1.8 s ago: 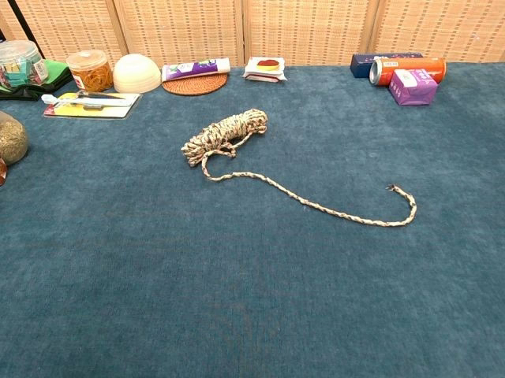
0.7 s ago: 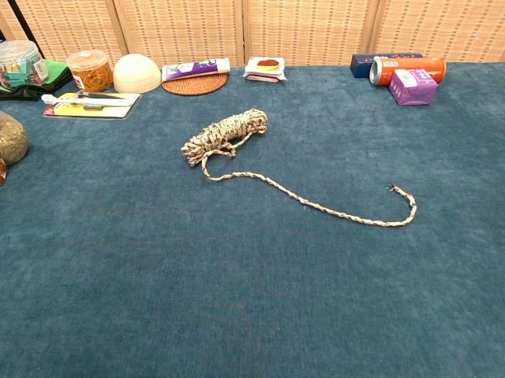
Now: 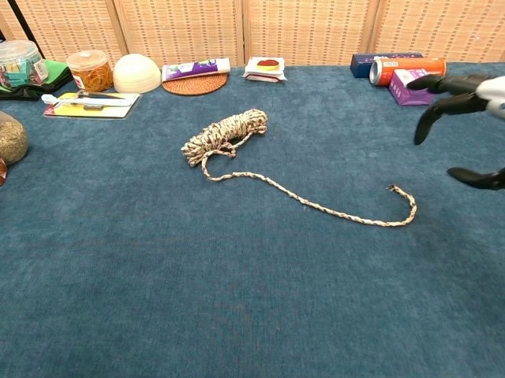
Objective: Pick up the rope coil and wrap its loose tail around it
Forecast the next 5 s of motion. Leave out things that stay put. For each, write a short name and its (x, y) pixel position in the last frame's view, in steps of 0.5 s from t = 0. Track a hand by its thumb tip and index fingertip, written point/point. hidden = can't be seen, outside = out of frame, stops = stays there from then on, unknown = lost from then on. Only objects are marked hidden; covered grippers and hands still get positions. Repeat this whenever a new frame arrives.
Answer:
right robot hand: (448, 171)/(417, 144) (417, 192)/(396, 175) (404, 209)/(389, 197) (410, 220)/(396, 208) (408, 228)/(395, 217) (402, 227)/(396, 220) (398, 227)/(395, 222) (396, 223)/(394, 218) (406, 197)/(404, 192) (423, 157)/(421, 152) (444, 121)/(443, 116)

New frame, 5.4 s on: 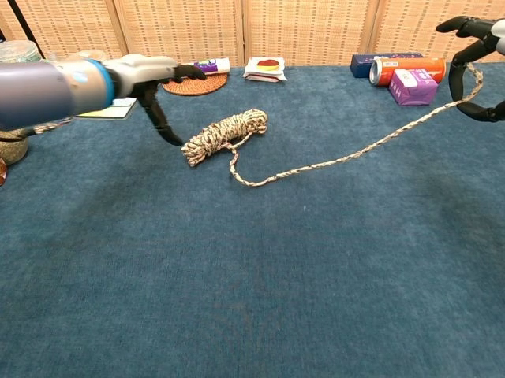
beige braided rope coil: (227, 136) (227, 136) (226, 135) (224, 133) (223, 133) (223, 132) (223, 132) (230, 135) (243, 144) (246, 149) (246, 154)
left robot hand: (182, 144)/(205, 77) (211, 156)/(229, 92) (213, 157)/(228, 96) (207, 155)/(223, 95) (207, 155)/(218, 116) (208, 147)/(217, 119) (209, 145)/(218, 118) (216, 149)/(225, 122) (227, 156)/(237, 129) (230, 161)/(240, 134) (230, 167)/(241, 139)
right robot hand: (458, 106)/(458, 101) (465, 106)/(465, 101) (471, 103)/(471, 99) (475, 102)/(475, 97) (475, 102)/(475, 96) (473, 97)/(473, 92) (448, 48)/(446, 45) (423, 1)/(421, 0) outside outside outside

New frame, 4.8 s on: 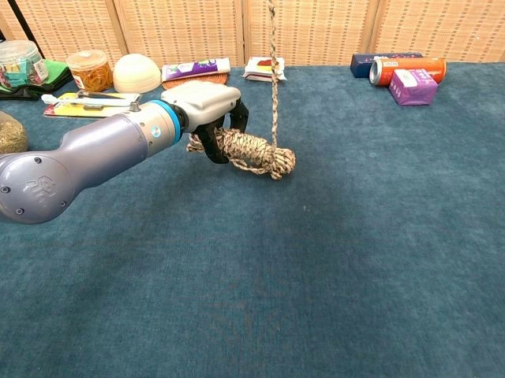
beige braided rope coil: (243, 150) (249, 160) (252, 145) (259, 111) (270, 69) (278, 46) (276, 47) (275, 55) (276, 83) (285, 100) (283, 114)
left robot hand: (227, 162)/(238, 135) (234, 173)/(246, 145) (235, 161)/(249, 129) (242, 135)/(252, 96) (256, 97)/(257, 54) (266, 74)/(262, 33) (265, 71)/(259, 34) (263, 77)/(261, 40) (263, 100)/(266, 66) (271, 117)/(278, 86) (268, 128)/(278, 97)
right robot hand: outside outside outside (370, 39)/(372, 33) (371, 58)/(373, 53) (373, 88)/(373, 82) (376, 116)/(376, 112) (361, 137)/(359, 132) (293, 94)/(290, 87) (221, 42)/(221, 34) outside

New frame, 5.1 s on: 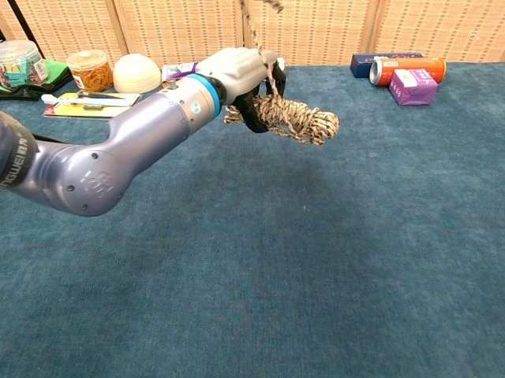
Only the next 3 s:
beige braided rope coil: (282, 117) (275, 112) (283, 107) (294, 86) (301, 75) (302, 73) (294, 57)
left robot hand: (267, 130)/(278, 99) (258, 128)/(268, 96) (266, 124)/(275, 89) (277, 106)/(284, 67) (286, 95)/(289, 57) (287, 95)/(287, 56) (279, 81)/(278, 39)
right robot hand: outside outside (339, 22)/(340, 15) (351, 72)/(351, 66) (342, 109)/(343, 103) (341, 134)/(340, 123) (351, 128)/(335, 92)

